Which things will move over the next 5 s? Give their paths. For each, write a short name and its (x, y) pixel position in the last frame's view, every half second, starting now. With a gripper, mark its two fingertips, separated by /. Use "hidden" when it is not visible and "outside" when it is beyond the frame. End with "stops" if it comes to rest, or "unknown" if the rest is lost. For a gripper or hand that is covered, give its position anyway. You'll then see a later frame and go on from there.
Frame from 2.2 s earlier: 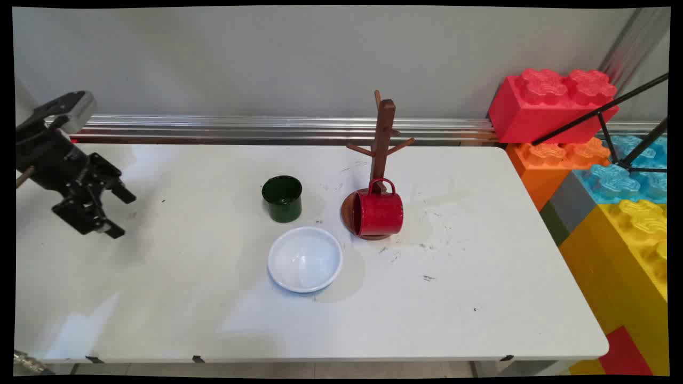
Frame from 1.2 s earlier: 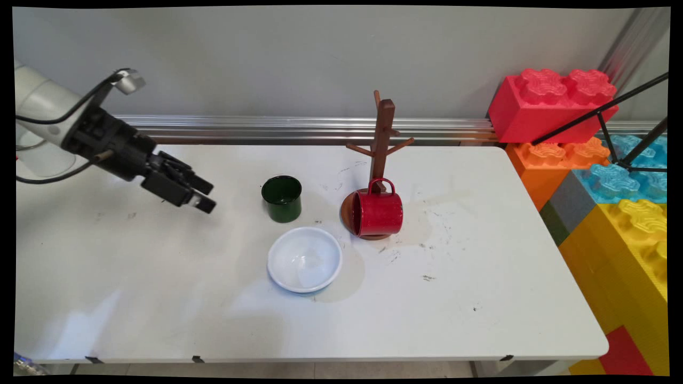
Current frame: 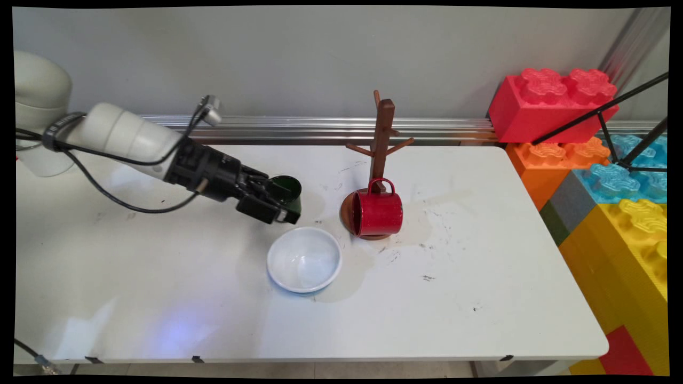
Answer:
black robot gripper: (297, 220)/(291, 195) (313, 222)/(305, 196) (329, 224)/(319, 198) (343, 226)/(331, 200) (350, 230)/(339, 203) (357, 231)/(346, 206) (363, 231)/(354, 208) (367, 229)/(358, 207) (369, 223)/(363, 210) (370, 218)/(367, 213) (369, 216)/(366, 211)

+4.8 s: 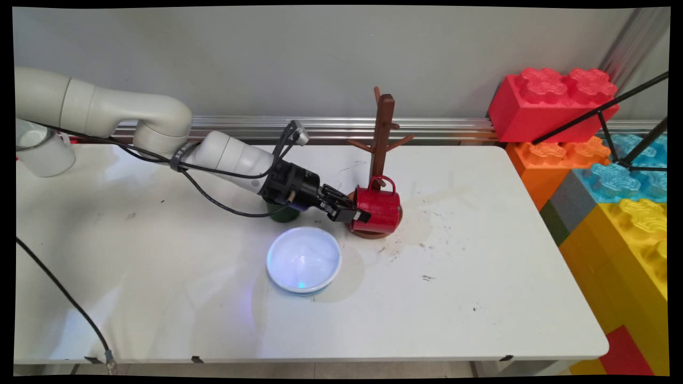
red mug: (377, 209) (376, 207) (376, 210) (376, 213) (375, 216) (371, 216) (367, 216) (371, 217) (377, 218) (386, 229) (390, 238)
black robot gripper: (369, 218)/(366, 212) (369, 215)/(367, 209) (369, 217)/(367, 212) (368, 220)/(366, 215) (366, 223)/(365, 218) (361, 225)/(360, 219) (356, 225)/(356, 219) (358, 228)/(358, 221) (361, 232)/(363, 226) (369, 243)/(372, 237) (372, 253)/(375, 246)

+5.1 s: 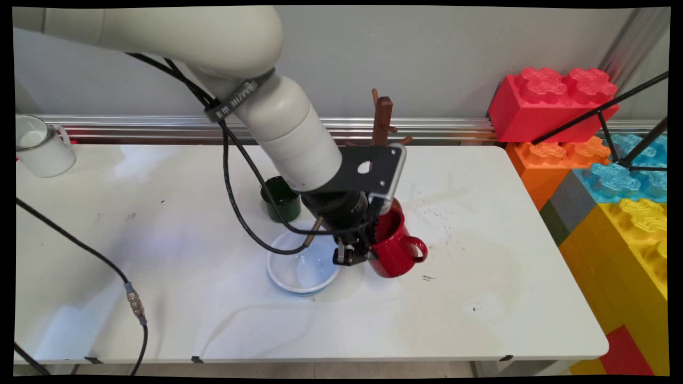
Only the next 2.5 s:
red mug: (390, 240) (387, 251) (384, 255) (382, 260) (378, 265) (378, 266)
black robot gripper: (372, 255)/(375, 249) (369, 263)/(372, 257) (367, 266)/(370, 260) (365, 269)/(368, 264) (360, 272)/(365, 267) (347, 289)/(372, 258)

